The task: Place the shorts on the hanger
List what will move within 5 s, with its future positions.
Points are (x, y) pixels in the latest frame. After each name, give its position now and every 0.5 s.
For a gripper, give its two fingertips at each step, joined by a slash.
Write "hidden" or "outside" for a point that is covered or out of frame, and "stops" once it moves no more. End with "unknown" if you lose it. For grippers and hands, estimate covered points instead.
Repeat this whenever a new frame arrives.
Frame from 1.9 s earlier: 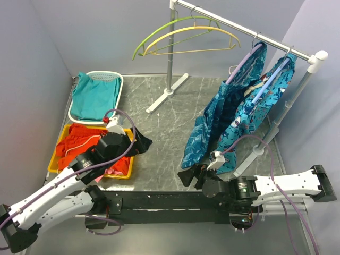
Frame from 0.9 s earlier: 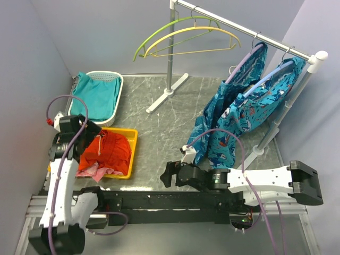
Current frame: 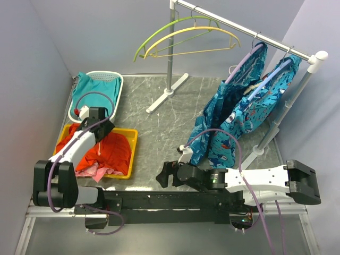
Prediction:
orange shorts: (93, 149) (94, 148) (94, 134) (99, 123) (117, 117) (128, 117) (139, 123) (150, 144) stops
robot's left gripper: (102, 136)/(110, 128) (106, 133)/(106, 133) (85, 100)/(85, 100) (89, 78)/(89, 78) (118, 80)/(118, 80) (126, 80)/(126, 80) (128, 75)/(128, 75) (130, 151)/(141, 148) (115, 150)/(122, 145) (110, 158)/(112, 155) (109, 163)/(113, 158)
robot's right gripper: (157, 177)/(172, 173) (157, 177)/(172, 173) (149, 165)/(165, 160) (123, 131)/(143, 125) (103, 121)/(127, 115) (136, 114)/(136, 114) (169, 98)/(169, 98) (174, 160)/(174, 160) (180, 163)/(180, 163) (183, 161)/(183, 161) (184, 157)/(184, 157)

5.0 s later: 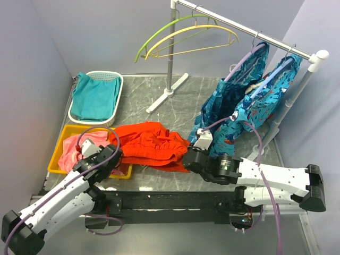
orange shorts: (150, 146) (153, 149) (152, 154) (154, 152) (153, 150) (147, 138) (159, 147) (155, 154) stops
robot's left gripper: (109, 163)/(113, 157) (113, 147)/(113, 147) (118, 132)/(118, 132) (119, 132)/(119, 132) (117, 130)/(117, 130) (111, 94)/(111, 94) (123, 121)/(123, 121) (118, 114)/(131, 112) (137, 54)/(149, 59) (151, 46)/(162, 53) (166, 50)/(173, 56)
robot's right gripper: (185, 157)/(185, 157) (181, 157)/(184, 157) (159, 174)/(173, 171) (138, 186)/(152, 180) (154, 180)/(154, 180) (177, 130)/(177, 130) (181, 133)/(181, 133) (171, 162)/(171, 162) (164, 162)/(164, 162) (162, 162)/(162, 162) (161, 162)/(161, 162)

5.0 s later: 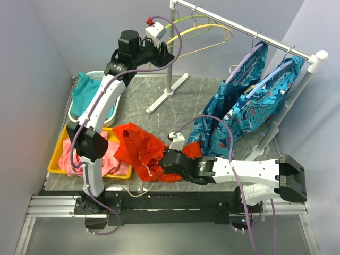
orange shorts: (154, 154) (154, 154) (154, 154) (154, 154) (155, 154) (158, 153) (161, 151) (161, 145) (161, 143) (150, 134) (145, 128)
yellow hanger: (192, 39) (192, 38) (192, 38) (187, 42) (171, 67) (135, 111) (128, 140) (128, 141) (128, 140) (128, 128) (132, 118)
robot's left gripper: (167, 51)/(174, 57) (173, 53)/(174, 54) (174, 49)/(175, 50) (167, 55)/(168, 56) (146, 85)/(147, 87) (103, 138)/(105, 140) (97, 162)/(99, 164) (96, 163)/(97, 164) (97, 161)/(99, 163) (101, 152)/(103, 153) (109, 146)/(110, 147)
robot's right gripper: (161, 162)/(161, 162) (161, 162)/(161, 162) (163, 161)/(163, 161) (165, 159)/(165, 159) (173, 154)/(173, 154) (182, 143)/(182, 143) (187, 134)/(187, 134) (186, 121)/(186, 121) (174, 113)/(174, 113) (138, 108)/(138, 108) (131, 121)/(146, 115)

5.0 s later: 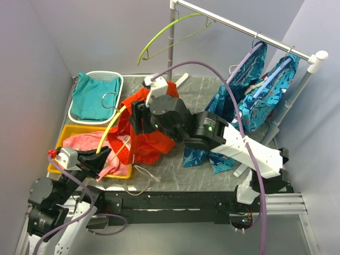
orange shorts: (144, 127) (150, 131) (152, 132) (152, 131) (153, 128) (154, 121) (155, 117) (155, 115) (156, 113) (157, 113) (158, 110)
yellow hanger: (132, 118) (137, 125) (140, 126) (152, 129) (164, 129) (164, 119) (163, 114) (162, 112) (163, 109) (160, 108) (163, 101)
robot's left gripper: (108, 146)/(110, 147) (116, 148)/(117, 149) (120, 151)/(121, 152) (109, 143)/(122, 156) (113, 138)/(120, 137) (117, 146)/(124, 143) (122, 147)/(129, 144) (129, 146)/(135, 146) (136, 151)/(143, 151) (140, 147)/(140, 147) (136, 155)/(136, 155)
robot's right gripper: (129, 120)/(144, 114) (165, 101)/(181, 104) (151, 101)/(162, 105) (152, 105)/(152, 105) (157, 108)/(157, 108) (158, 97)/(158, 97) (156, 91)/(156, 91) (155, 89)/(155, 89) (156, 86)/(157, 86) (154, 86)/(154, 86) (162, 72)/(162, 73)

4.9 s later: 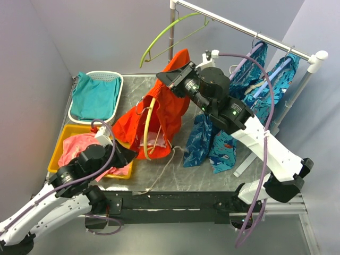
orange shorts: (156, 110) (164, 109) (169, 111) (166, 113) (159, 111) (153, 117) (149, 120) (149, 121) (149, 125) (144, 132) (140, 137)
yellow hanger: (162, 101) (165, 98) (168, 96) (164, 100) (156, 99) (148, 103) (145, 106) (146, 108) (145, 111) (138, 114) (134, 116)
robot's left gripper: (137, 153)/(137, 153) (139, 157)/(139, 157) (139, 168)/(139, 168) (133, 155)/(133, 155) (135, 122)/(138, 121) (120, 116)/(133, 118) (114, 129)/(130, 133) (118, 137)/(132, 141) (128, 135)/(129, 135) (120, 139)/(121, 139) (114, 141)/(115, 141)
robot's right gripper: (159, 74)/(159, 75) (164, 69)/(164, 69) (168, 69)/(168, 70) (169, 71)/(169, 71) (157, 68)/(157, 68) (153, 73)/(154, 74) (153, 84)/(153, 85) (152, 85)/(152, 85) (151, 88)/(151, 89) (142, 90)/(147, 98) (136, 100)/(149, 105)

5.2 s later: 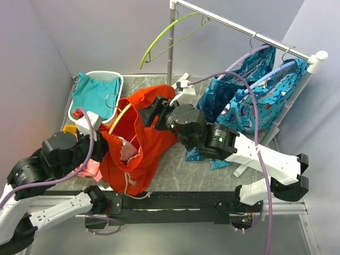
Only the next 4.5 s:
orange shorts: (138, 139) (137, 141) (137, 145) (141, 150) (146, 154) (147, 152) (149, 149) (148, 143) (145, 133) (147, 130)
yellow hanger: (134, 116) (137, 117) (138, 120) (145, 121) (151, 125) (152, 124) (154, 119) (154, 109) (154, 95) (157, 89)
robot's left gripper: (112, 140)/(112, 141) (111, 141)/(112, 141) (111, 142)/(111, 142) (116, 143)/(117, 144) (124, 146)/(125, 146) (126, 143)/(127, 144) (128, 143)/(129, 143) (122, 134)/(129, 139) (109, 133)/(123, 142) (125, 142)/(129, 145)
robot's right gripper: (140, 110)/(155, 111) (131, 130)/(148, 125) (150, 122)/(150, 122) (175, 83)/(175, 83) (152, 106)/(165, 103) (137, 114)/(150, 109) (128, 105)/(139, 104) (127, 95)/(127, 95) (133, 75)/(133, 75) (141, 66)/(141, 66)

